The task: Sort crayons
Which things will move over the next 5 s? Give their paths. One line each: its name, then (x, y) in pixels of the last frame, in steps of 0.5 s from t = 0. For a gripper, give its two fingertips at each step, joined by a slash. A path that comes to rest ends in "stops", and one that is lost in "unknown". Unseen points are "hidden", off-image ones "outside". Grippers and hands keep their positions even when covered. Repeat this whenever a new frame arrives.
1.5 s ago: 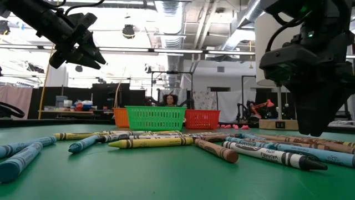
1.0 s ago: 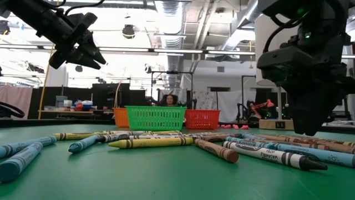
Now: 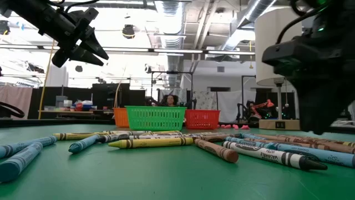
yellow crayon: (336, 143) (338, 143) (340, 142) (287, 119) (210, 89) (198, 103) hidden hidden hidden hidden hidden
robot's right gripper: (308, 131)/(319, 133) (329, 153)/(341, 155) (333, 146)/(336, 147) (279, 102)/(279, 102) (204, 85)/(204, 85) (197, 103)/(197, 103) (196, 104)/(200, 104) (246, 93)/(250, 94) (283, 111)/(290, 113) (305, 142)/(313, 142) (286, 118)/(294, 120)

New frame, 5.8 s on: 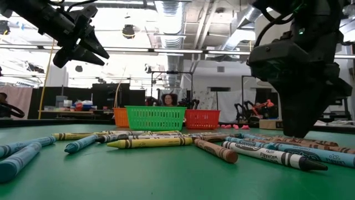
brown crayon: (305, 141) (305, 141) (305, 141) (305, 141) (305, 141) (305, 141) (306, 141) (306, 141) (307, 141) (304, 137) (271, 112)
robot's right gripper: (291, 136)/(299, 137) (291, 136)/(299, 137) (288, 135)/(296, 137) (282, 135)/(290, 137) (282, 135)/(290, 137) (280, 135)/(287, 137) (280, 136)/(286, 137) (291, 137)/(298, 138) (286, 141)/(293, 142) (291, 145)/(295, 145) (249, 104)/(249, 104)

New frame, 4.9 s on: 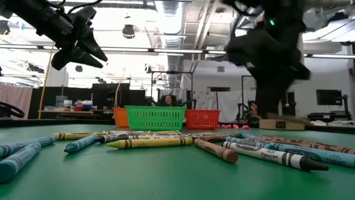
brown crayon: (285, 118) (213, 85) (151, 64) (141, 81) hidden hidden hidden hidden hidden hidden hidden
robot's right gripper: (264, 115)/(264, 115) (179, 65)/(179, 65) (150, 60)/(150, 60) (139, 82)/(139, 82) (142, 92)/(146, 93) (170, 56)/(174, 58) (212, 51)/(214, 55) (172, 59)/(173, 62) (200, 91)/(198, 92) (219, 99)/(217, 99) (216, 102)/(212, 103)

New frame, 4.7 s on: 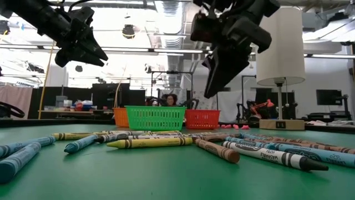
robot's left gripper: (104, 63)/(107, 59) (104, 63)/(107, 58) (110, 59)/(113, 54) (112, 60)/(114, 55) (111, 56)/(112, 49) (108, 42)/(106, 34) (114, 36)/(113, 29) (116, 40)/(115, 33) (113, 37)/(112, 29) (114, 38)/(113, 30) (100, 43)/(94, 34)
robot's right gripper: (210, 95)/(206, 96) (223, 106)/(218, 107) (215, 105)/(213, 106) (214, 100)/(212, 103) (205, 90)/(202, 93) (206, 90)/(203, 93) (216, 87)/(214, 90) (200, 68)/(198, 70) (158, 47)/(157, 51) (146, 14)/(145, 22) outside/(170, 5)

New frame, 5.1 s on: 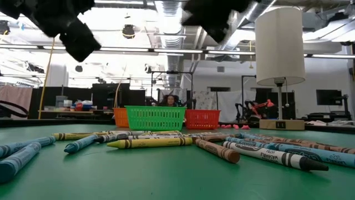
white-wrapped crayon: (210, 135) (210, 135) (213, 135) (221, 135) (221, 132) (198, 102) (170, 91) (164, 103) hidden hidden hidden
brown crayon: (203, 134) (203, 134) (203, 134) (196, 133) (185, 133) (174, 133) stops
robot's left gripper: (97, 48)/(91, 39) (101, 57)/(97, 49) (103, 59)/(98, 51) (104, 60)/(100, 52) (105, 60)/(101, 53) (105, 61)/(103, 53) (106, 61)/(104, 55) (104, 66)/(101, 60) (106, 66)/(104, 60) stops
robot's right gripper: (184, 10)/(183, 23) (250, 89)/(258, 94) (233, 119)/(231, 118) (238, 139)/(235, 137) (237, 141)/(237, 141) (205, 102)/(205, 102) (165, 87)/(165, 87) (167, 99)/(169, 98) (198, 63)/(196, 66) (186, 116)/(183, 114) (192, 125)/(188, 122)

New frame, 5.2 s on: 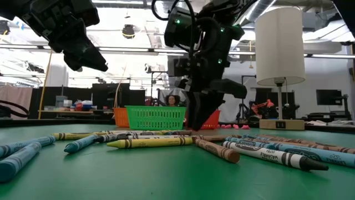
brown crayon: (172, 133) (182, 133) (189, 133) (198, 130) (174, 111) (149, 92) (135, 86) hidden hidden hidden hidden
robot's left gripper: (105, 68)/(104, 63) (105, 68)/(104, 63) (105, 68)/(104, 63) (104, 70)/(103, 65) (103, 73)/(103, 68) (106, 74)/(107, 70) (105, 76)/(106, 71) (104, 76)/(105, 71) (107, 73)/(108, 67) (109, 70)/(110, 64) (111, 67)/(112, 61)
robot's right gripper: (195, 130)/(190, 128) (202, 133)/(196, 131) (202, 138)/(197, 136) (203, 137)/(203, 137) (176, 87)/(176, 87) (142, 74)/(142, 74) (139, 96)/(140, 96) (142, 87)/(146, 87) (218, 46)/(220, 51) (268, 46)/(275, 48) (303, 101)/(316, 103)

